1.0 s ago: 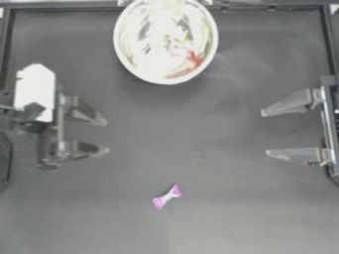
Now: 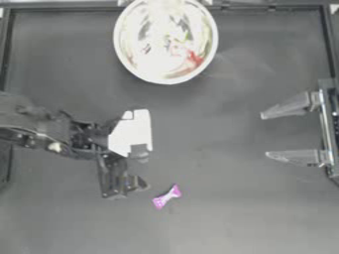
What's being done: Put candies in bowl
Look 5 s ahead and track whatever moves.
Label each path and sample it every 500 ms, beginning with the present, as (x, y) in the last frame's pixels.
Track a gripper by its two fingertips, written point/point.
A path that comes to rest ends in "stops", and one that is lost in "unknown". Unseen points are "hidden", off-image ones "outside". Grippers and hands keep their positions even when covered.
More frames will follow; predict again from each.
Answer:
purple and white wrapped candy: (167, 197) (167, 197) (167, 197) (167, 197) (167, 197) (167, 196) hidden hidden hidden (163, 21) hidden
left gripper: (147, 159)/(149, 187) (158, 168)/(160, 197) (168, 178)/(170, 207) (169, 181)/(171, 211) (169, 182)/(172, 212) (168, 191)/(169, 198) (161, 147)/(162, 153) (154, 103)/(155, 108) (156, 57)/(157, 62) (163, 19)/(165, 25) (164, 19)/(169, 31)
right gripper: (261, 116)/(266, 154) (261, 119)/(266, 156) (261, 121)/(266, 158) (261, 123)/(267, 161) (262, 124)/(268, 161) (267, 123)/(274, 161) (268, 121)/(274, 159) (268, 120)/(273, 157) (268, 119)/(273, 156) stops

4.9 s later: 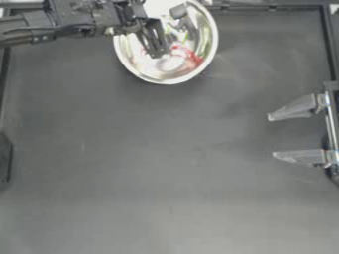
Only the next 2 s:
left gripper: (167, 20)/(171, 29) (153, 14)/(163, 39) (150, 54)/(160, 90) (126, 77)/(131, 113) (102, 100)/(103, 137)
right gripper: (268, 117)/(273, 154) (268, 116)/(272, 152) (268, 111)/(272, 148) (268, 110)/(272, 146) (269, 108)/(272, 144)

